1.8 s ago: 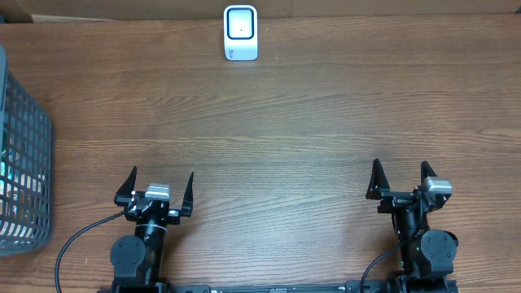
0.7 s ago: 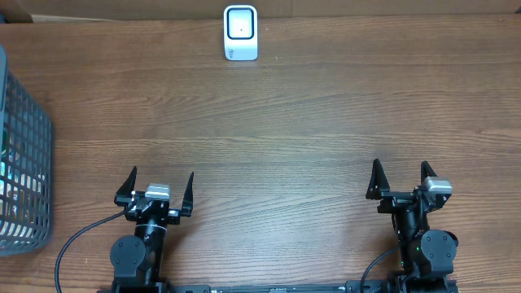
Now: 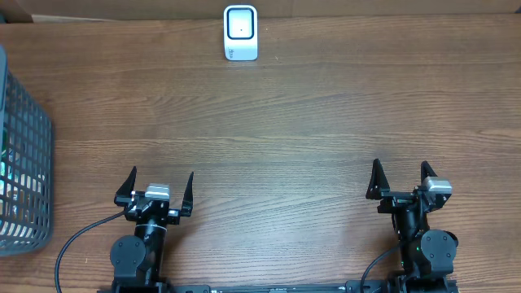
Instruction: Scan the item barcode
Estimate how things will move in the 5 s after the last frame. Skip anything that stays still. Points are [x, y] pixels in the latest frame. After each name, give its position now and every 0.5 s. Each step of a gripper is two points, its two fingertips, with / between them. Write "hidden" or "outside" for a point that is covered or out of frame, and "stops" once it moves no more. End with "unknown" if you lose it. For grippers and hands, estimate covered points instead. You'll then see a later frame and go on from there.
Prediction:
robot's left gripper: [137, 169]/[183, 173] [137, 169]/[182, 173] [109, 140]/[163, 143] [129, 99]/[180, 104] [46, 100]/[87, 71] outside outside outside/[5, 183] [10, 209]/[16, 198] outside outside

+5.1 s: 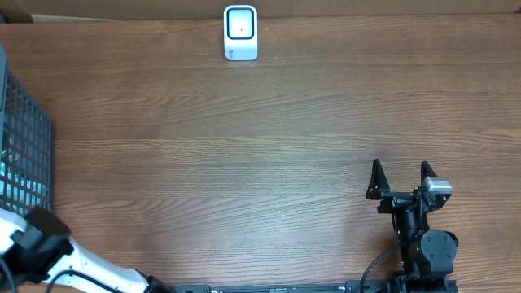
beige and brown snack pouch: hidden [111, 85] [212, 133] [252, 149] stops
robot's left gripper: outside [118, 57]/[118, 57] [248, 126]/[248, 126] [237, 115]/[268, 112] [41, 61]/[75, 32] outside outside outside [13, 201]/[30, 172] [24, 191]/[24, 190] outside

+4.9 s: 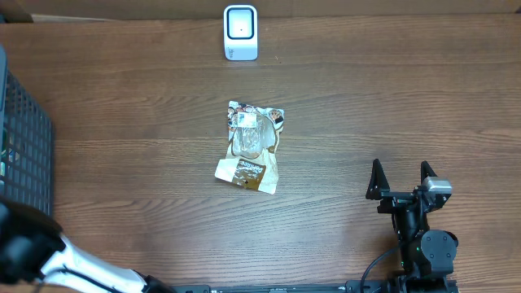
long teal wrapped packet: hidden [59, 70] [201, 122] [207, 130] [212, 137] stops
robot's left gripper: outside [66, 74]/[66, 73] [201, 118]/[201, 118] [193, 139]/[221, 136] [100, 80]/[139, 64] outside outside outside outside/[6, 138] outside/[6, 141] outside

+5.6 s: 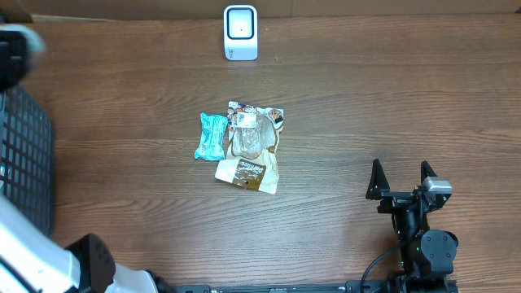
small jar with green lid: [23, 46] [136, 90] [168, 127] [172, 129] [176, 131] stops
robot's left gripper: outside/[21, 47] [123, 92]/[144, 84] [157, 128]/[175, 121] [163, 137]/[192, 128] [93, 69]/[138, 53] outside outside outside outside/[9, 166] outside outside

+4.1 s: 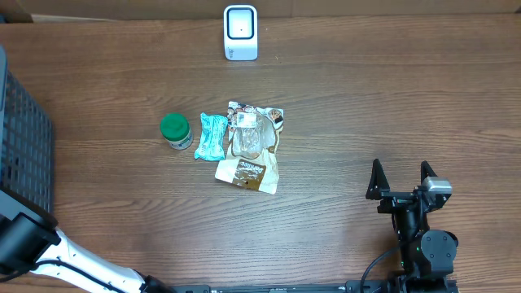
small teal tissue pack: hidden hidden hidden [114, 16] [206, 70] hidden [247, 147] stops
robot's left gripper: outside/[6, 170] outside outside [132, 47]/[132, 47] [218, 113]/[218, 113] [212, 136]/[232, 134] [174, 95]/[199, 90] outside outside outside outside

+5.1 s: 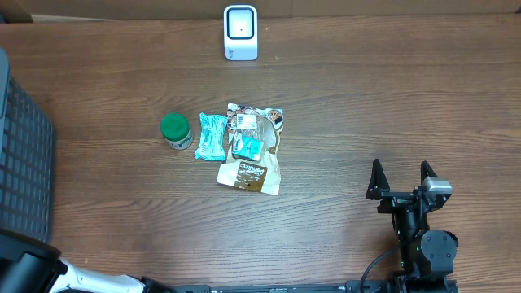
robot's left gripper: outside outside outside outside [148, 91]/[148, 91] [224, 140]/[224, 140] [215, 146]/[241, 142] [176, 88]/[210, 80] [98, 87]/[144, 69] [88, 88]/[135, 74] [76, 88]/[124, 75]
robot's right gripper: [378, 162]/[421, 162] [378, 162]/[421, 162] [378, 162]/[421, 162] [378, 162]/[421, 162] [378, 162]/[421, 162] [378, 162]/[421, 162] [378, 162]/[421, 162] [352, 173]/[390, 161] [346, 142]/[382, 135] [292, 124]/[322, 118] [260, 126]/[285, 117]

